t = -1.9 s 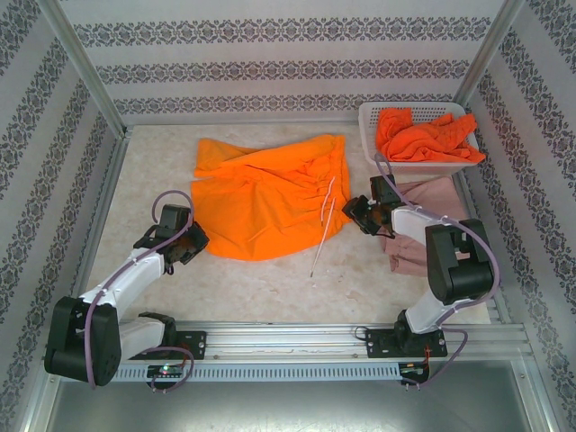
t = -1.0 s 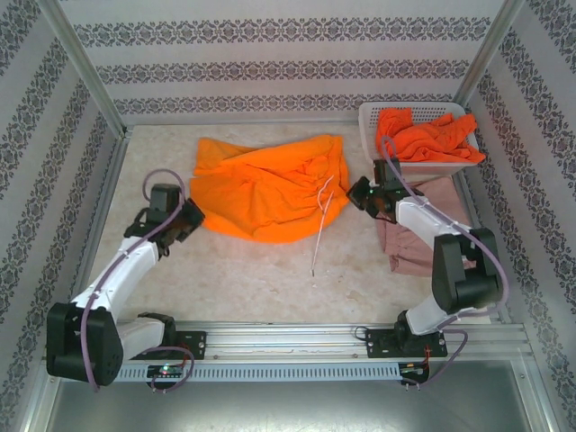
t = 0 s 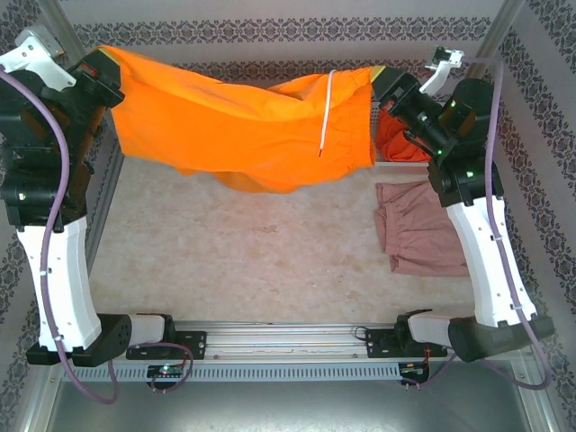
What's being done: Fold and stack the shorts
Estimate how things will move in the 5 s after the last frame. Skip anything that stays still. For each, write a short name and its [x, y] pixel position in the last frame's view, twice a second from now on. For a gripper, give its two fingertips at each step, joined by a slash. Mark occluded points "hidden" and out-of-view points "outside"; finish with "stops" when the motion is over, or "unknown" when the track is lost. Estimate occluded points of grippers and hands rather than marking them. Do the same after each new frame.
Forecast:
orange drawstring shorts: [246, 126] [229, 101] [211, 76] [241, 132] [252, 190] [255, 197] [242, 184] [241, 175] [243, 170] [246, 169] [252, 174]
robot's left gripper: [105, 54]/[105, 54] [143, 87]/[143, 87] [108, 14]/[108, 14] [145, 126]/[145, 126] [162, 219]/[162, 219] [158, 227]/[159, 227] [146, 162]/[147, 161] [156, 122]/[156, 122] [176, 106]/[177, 106] [196, 98]/[203, 93] [194, 107]/[215, 92]
robot's right gripper: [374, 71]/[374, 71] [333, 88]/[333, 88] [316, 23]/[316, 23] [325, 102]/[325, 102] [319, 226]/[320, 226] [325, 241]/[325, 241] [336, 198]/[336, 198] [337, 182]/[337, 182] [337, 178]/[337, 178] [338, 171]/[346, 182] [330, 149]/[342, 170]

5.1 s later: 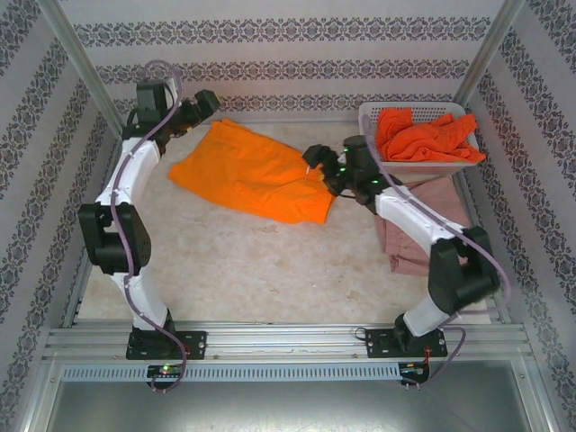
orange drawstring shorts: [253, 175] [254, 176] [257, 184] [253, 206] [252, 220] [253, 219] [255, 214] [255, 214] [255, 214] [253, 214] [246, 215]
robot's left gripper: [195, 117]/[216, 102] [211, 167]/[227, 151] [210, 191]/[227, 175] [205, 234]/[222, 220] [191, 208]/[210, 195] [197, 240]/[216, 224] [193, 234]/[212, 219] [190, 191]/[208, 182] [312, 184]/[317, 184] [331, 212]/[331, 212] [316, 222]/[316, 221]
robot's right gripper: [307, 157]/[321, 176] [287, 181]/[303, 199] [299, 191]/[314, 209] [304, 206]/[320, 222] [311, 188]/[329, 202] [305, 187]/[325, 202] [308, 183]/[326, 200] [317, 168]/[337, 183] [354, 192]/[378, 199] [350, 207]/[374, 213] [336, 212]/[355, 225]

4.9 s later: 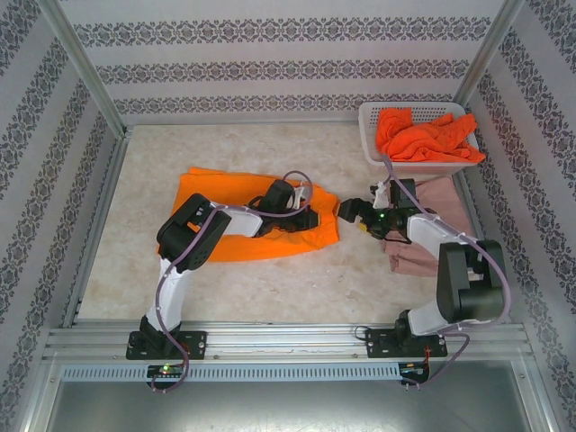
orange drawstring shorts: [247, 215] [242, 217] [242, 217] [242, 217] [242, 217] [241, 218] [253, 223] [282, 224] [300, 226] [316, 221] [319, 220]
robot's left gripper: [318, 221]/[318, 221] [314, 222]/[314, 222] [313, 222]/[314, 222] [313, 222]/[314, 222] [313, 222]/[313, 222] [309, 218]/[309, 218] [287, 196]/[288, 196] [249, 200]/[263, 198] [237, 206]/[255, 203] [230, 216]/[253, 210] [238, 224]/[259, 218]
robot's right gripper: [339, 213]/[358, 225] [320, 213]/[339, 226] [318, 212]/[336, 225] [316, 213]/[330, 223] [320, 219]/[327, 223] [323, 220]/[324, 220] [331, 221]/[331, 221] [353, 203]/[353, 203] [370, 195]/[370, 195] [382, 176]/[383, 175] [372, 174]/[373, 174]

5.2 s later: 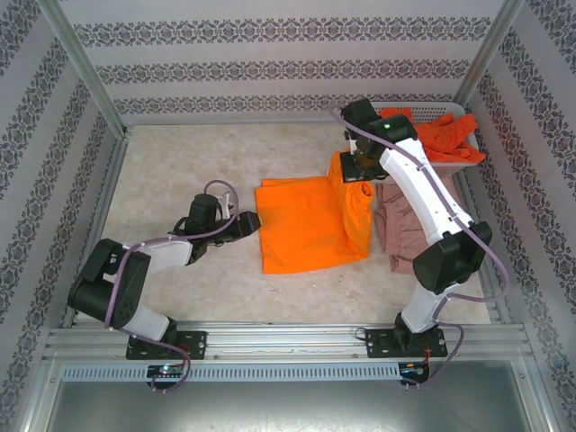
orange drawstring shorts: [316, 220] [310, 223] [308, 224] [307, 225] [304, 226] [300, 227] [296, 228] stops
robot's left gripper: [250, 225]/[261, 221] [256, 233]/[258, 232] [262, 220]/[262, 220] [266, 229]/[266, 229] [266, 229]/[266, 229] [266, 229]/[266, 229] [233, 208]/[245, 202] [223, 196]/[238, 187] [267, 187]/[277, 175] [264, 205]/[276, 192] [248, 200]/[261, 191]
robot's right gripper: [357, 176]/[357, 176] [330, 183]/[330, 183] [317, 188]/[318, 188] [309, 190]/[309, 190] [291, 199]/[291, 199] [281, 204]/[281, 204] [264, 210]/[278, 214] [247, 186]/[268, 201] [298, 189]/[314, 209] [304, 218]/[319, 239] [299, 175]/[313, 195]

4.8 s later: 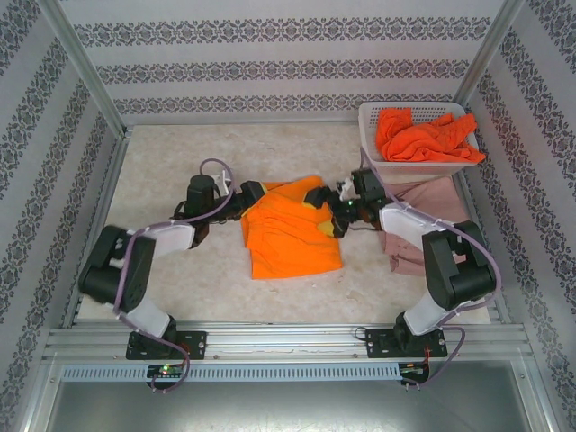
robot's left gripper: [254, 202]/[266, 190] [246, 228]/[257, 221] [255, 237]/[258, 235] [249, 247]/[250, 247] [246, 250]/[251, 246] [252, 211]/[264, 202] [256, 213]/[270, 202] [254, 217]/[267, 207] [248, 208]/[260, 201] [253, 231]/[256, 229] [253, 233]/[256, 231]
robot's right gripper: [303, 205]/[317, 226] [289, 160]/[305, 180] [285, 164]/[301, 183] [286, 170]/[301, 190] [285, 167]/[300, 187] [285, 166]/[300, 185] [296, 224]/[313, 243] [303, 243]/[321, 262] [305, 208]/[325, 220] [310, 210]/[332, 220] [311, 216]/[330, 224]

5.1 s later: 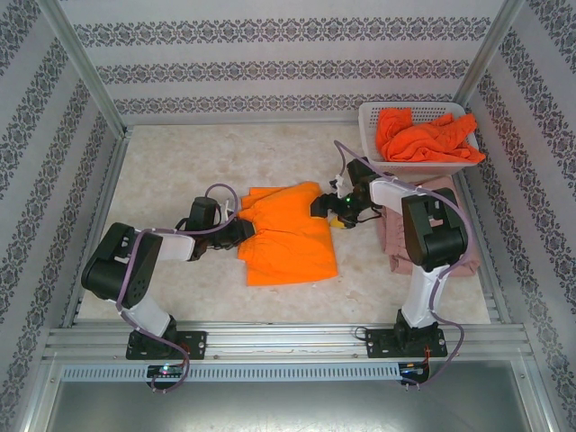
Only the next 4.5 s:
orange drawstring shorts: [287, 235] [288, 235] [321, 230] [353, 226] [383, 215] [399, 203] [411, 202] [421, 206] [431, 215] [435, 221]
robot's left gripper: [253, 233]/[256, 231] [253, 232]/[257, 230] [242, 225]/[256, 219] [237, 223]/[256, 215] [236, 223]/[256, 215] [236, 223]/[256, 215] [235, 223]/[255, 215] [235, 223]/[254, 214] [234, 222]/[254, 214] [232, 219]/[252, 211]
robot's right gripper: [311, 216]/[329, 224] [312, 222]/[319, 224] [328, 223]/[328, 223] [373, 204]/[373, 204] [395, 189]/[395, 189] [409, 174]/[409, 174] [431, 179]/[432, 179] [446, 176]/[447, 176] [460, 190]/[481, 188] [402, 143]/[433, 156]

